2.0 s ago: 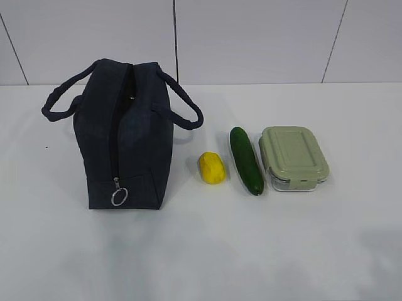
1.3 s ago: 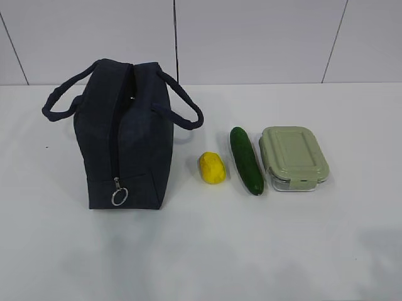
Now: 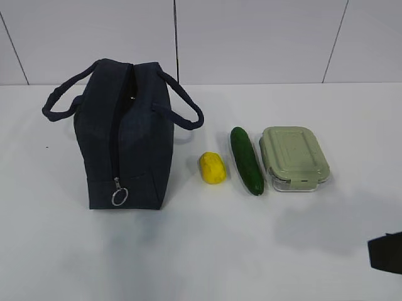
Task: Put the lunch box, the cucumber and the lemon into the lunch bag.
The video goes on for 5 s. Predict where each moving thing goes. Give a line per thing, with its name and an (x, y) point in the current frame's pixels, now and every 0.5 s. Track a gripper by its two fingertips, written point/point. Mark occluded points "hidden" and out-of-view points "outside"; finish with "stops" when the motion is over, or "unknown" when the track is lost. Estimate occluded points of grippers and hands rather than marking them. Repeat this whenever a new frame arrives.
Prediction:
robot's right gripper: (372, 256)/(396, 256) (316, 190)/(337, 197) (333, 129)/(343, 145) (362, 125)/(371, 141) (346, 137)/(355, 149) (326, 132)/(338, 146) (310, 139)/(321, 153) (300, 145)/(312, 158) (299, 152)/(312, 165) (297, 151)/(308, 166) (297, 152)/(308, 166)

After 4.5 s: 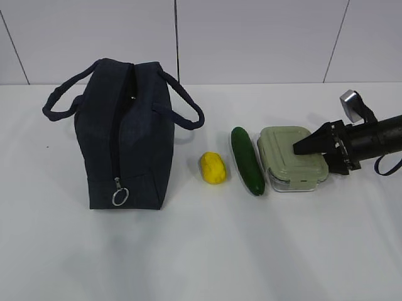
navy lunch bag: (124, 134) (124, 134) (124, 134) (124, 134) (124, 134) (124, 134) (124, 134) (123, 134) (122, 134) (103, 119) (99, 116)
green-lidded lunch box: (293, 158) (293, 158) (290, 159) (288, 159) stops
robot's left gripper: outside outside outside outside outside outside outside (36, 94)/(64, 93) (72, 110)/(96, 109) (82, 108)/(83, 108) (81, 80)/(81, 80)

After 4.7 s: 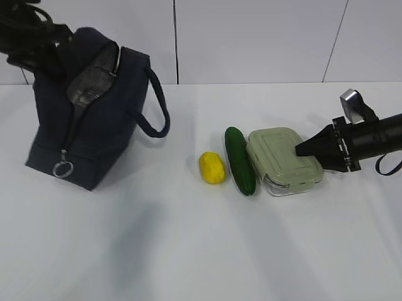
navy lunch bag: (92, 110) (103, 119) (112, 127) stops
green-lidded lunch box: (285, 161) (285, 161) (285, 161) (285, 158) (287, 151) (283, 142) (271, 126) (262, 87) (209, 79) (181, 85) (170, 100)
robot's left gripper: (69, 80)/(70, 80) (91, 96)/(92, 96) (89, 97)/(89, 97) (87, 97)/(88, 97) (87, 97)/(87, 97) (85, 96)/(86, 97) (84, 97)/(85, 97) (84, 97)/(85, 97) (84, 97)/(85, 97) (85, 97)/(85, 97) (88, 96)/(89, 96)
robot's right gripper: (299, 156)/(306, 166) (299, 156)/(306, 166) (300, 155)/(306, 166) (299, 151)/(306, 163) (301, 142)/(309, 154) (302, 133)/(309, 144) (285, 123)/(292, 135) (275, 77)/(282, 91) (220, 62)/(228, 76) (192, 64)/(201, 79) (182, 84)/(190, 99)

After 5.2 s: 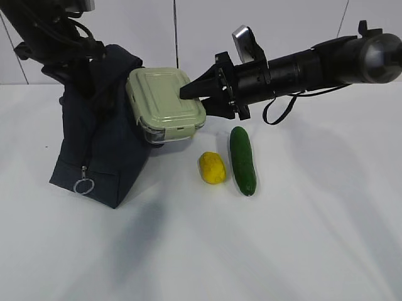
navy lunch bag: (110, 127) (113, 127) (114, 127) (116, 128) (115, 127) (113, 127) (111, 127) (106, 127) (103, 127) stops
green-lidded lunch box: (166, 105) (160, 55) (151, 61) (153, 99) (145, 109) (137, 117) (131, 118) (122, 126) (116, 132) (112, 136) (115, 140)
robot's left gripper: (90, 96)/(90, 96) (91, 96)/(92, 96) (94, 96)/(95, 96) (95, 96)/(96, 96) (98, 96)/(99, 96) (102, 95)/(102, 95) (109, 94)/(109, 94) (113, 93)/(114, 93) stops
robot's right gripper: (182, 91)/(191, 105) (178, 40)/(187, 56) (171, 44)/(181, 60) (167, 86)/(179, 98) (168, 113)/(179, 124) (146, 110)/(156, 123) (140, 104)/(151, 116) (124, 112)/(138, 122) (127, 131)/(140, 140) (122, 129)/(139, 142) (168, 86)/(182, 101)

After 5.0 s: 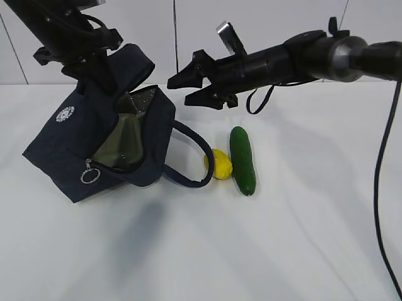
green cucumber: (243, 161) (243, 161) (243, 161) (243, 161) (243, 157) (233, 115) (193, 108) (155, 120) (133, 119) (127, 121) (129, 128)
robot's right gripper: (172, 84)/(186, 99) (215, 105)/(236, 112) (233, 129)/(255, 133) (228, 148)/(250, 152) (230, 152)/(247, 155) (221, 107)/(236, 110) (179, 91)/(193, 100) (143, 104)/(155, 115) (118, 104)/(126, 118) (118, 88)/(130, 109) (149, 76)/(158, 96)

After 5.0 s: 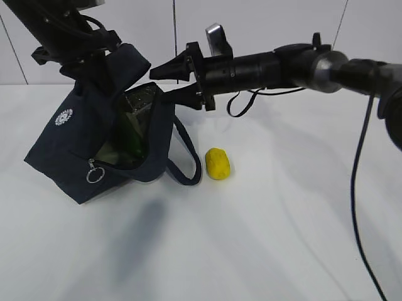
yellow lemon: (218, 164) (218, 164) (218, 164) (218, 164) (218, 164) (217, 164) (216, 164) (217, 164) (218, 164) (204, 128) (161, 107)
robot's right gripper: (153, 73)/(163, 93) (208, 87)/(228, 94) (214, 113)/(236, 112) (222, 163)/(243, 160) (210, 159)/(232, 158) (201, 154)/(222, 154) (203, 153)/(224, 153) (204, 155)/(225, 155) (208, 164)/(223, 163) (195, 127)/(209, 127) (155, 103)/(168, 108)

